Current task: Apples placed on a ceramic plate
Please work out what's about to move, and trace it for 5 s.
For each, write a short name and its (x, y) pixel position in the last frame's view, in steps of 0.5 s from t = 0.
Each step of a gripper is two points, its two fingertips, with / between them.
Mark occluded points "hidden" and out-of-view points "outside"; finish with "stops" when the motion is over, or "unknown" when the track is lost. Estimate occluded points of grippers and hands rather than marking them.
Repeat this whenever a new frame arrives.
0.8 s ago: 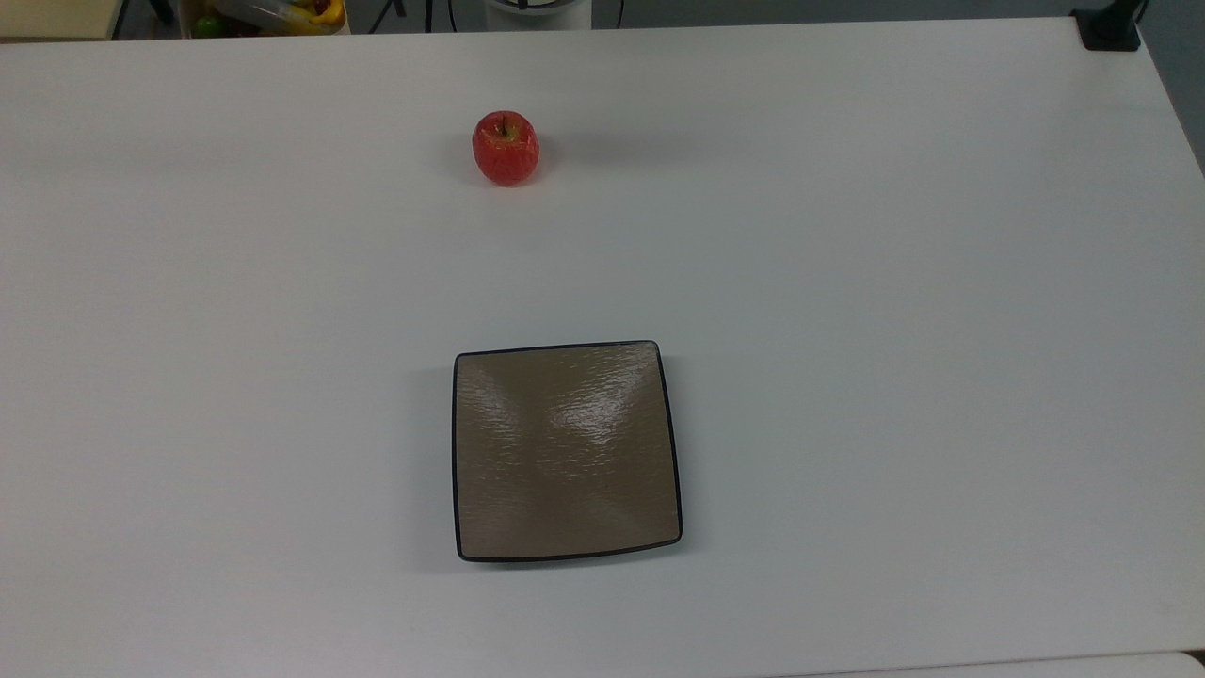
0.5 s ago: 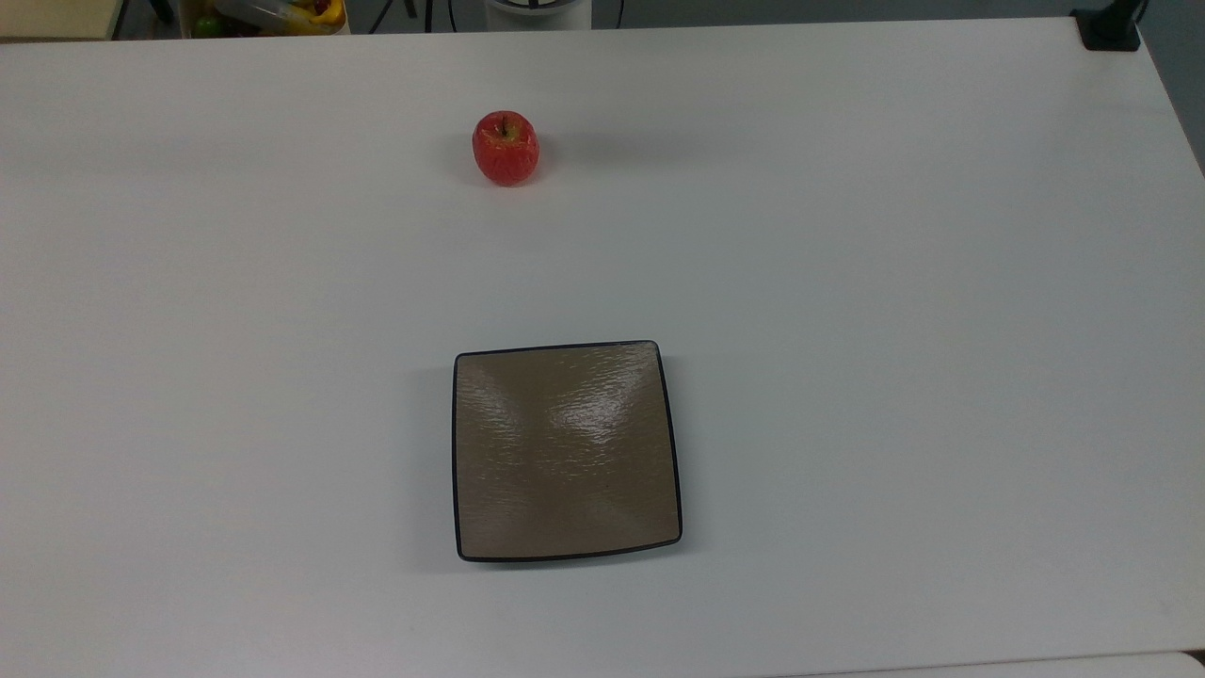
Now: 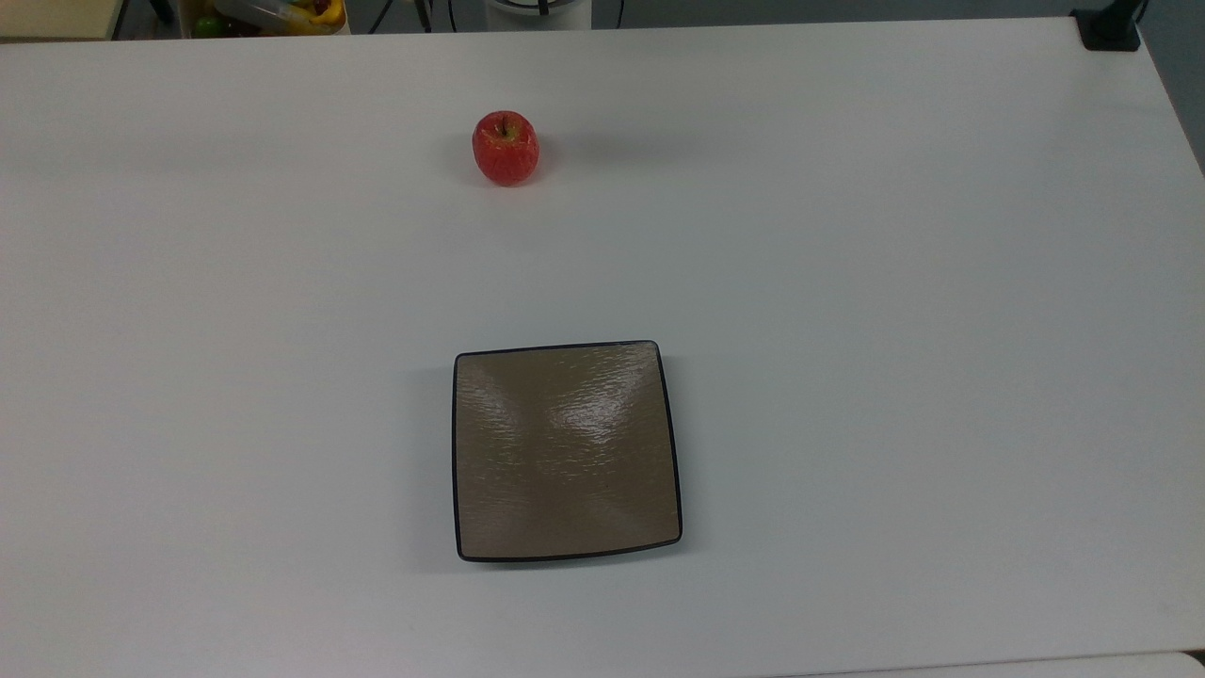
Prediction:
red apple: (505, 149) (505, 149) (505, 149) (505, 149) (505, 149) (506, 148) (506, 147) (501, 127) (503, 68) (512, 80) (512, 209)
gripper: (429, 19)/(536, 8) (466, 11)/outside (464, 51)/(548, 33) (460, 107)/(537, 89) (471, 145)/(542, 126) (469, 155)/(537, 134) (476, 156)/(530, 138) (468, 143)/(524, 127) (467, 62)/(536, 47) (471, 70)/(546, 54) (468, 209)/(545, 193)

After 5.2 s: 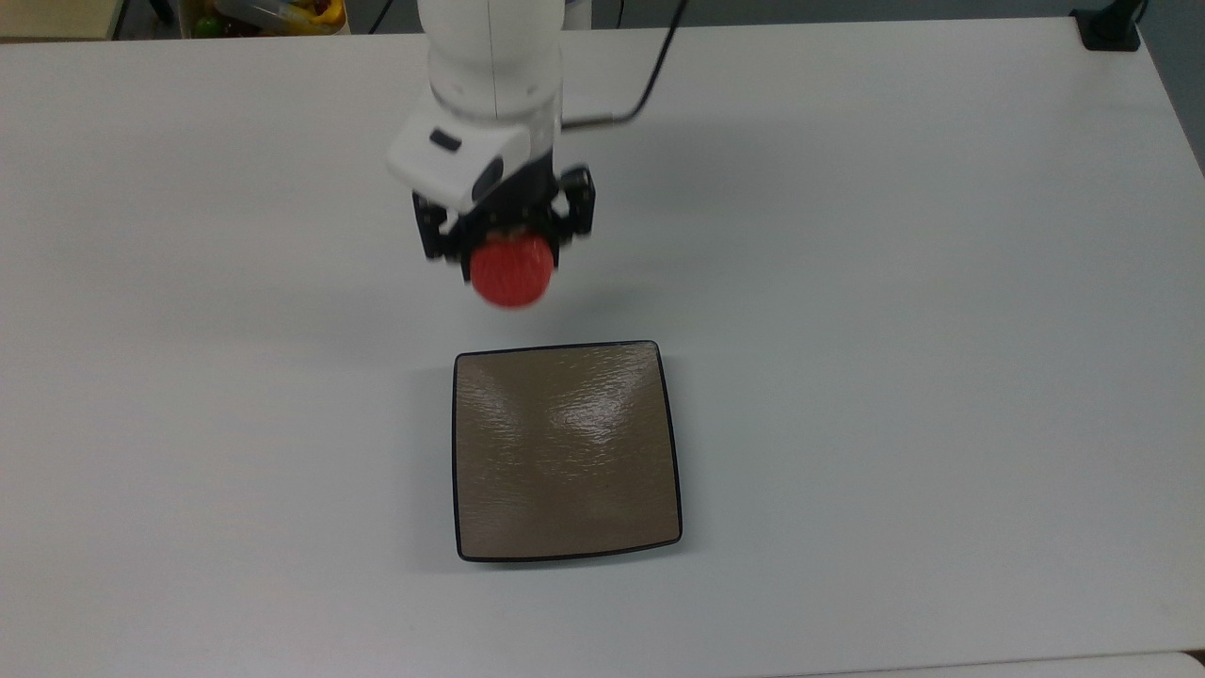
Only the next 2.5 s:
red apple: (510, 267) (535, 390) (559, 439) (568, 437) (572, 419) (571, 418)
gripper: (470, 275)/(547, 263) (495, 394)/(569, 389) (526, 442)/(597, 438) (524, 444)/(612, 438) (521, 433)/(617, 428) (470, 229)/(578, 231)

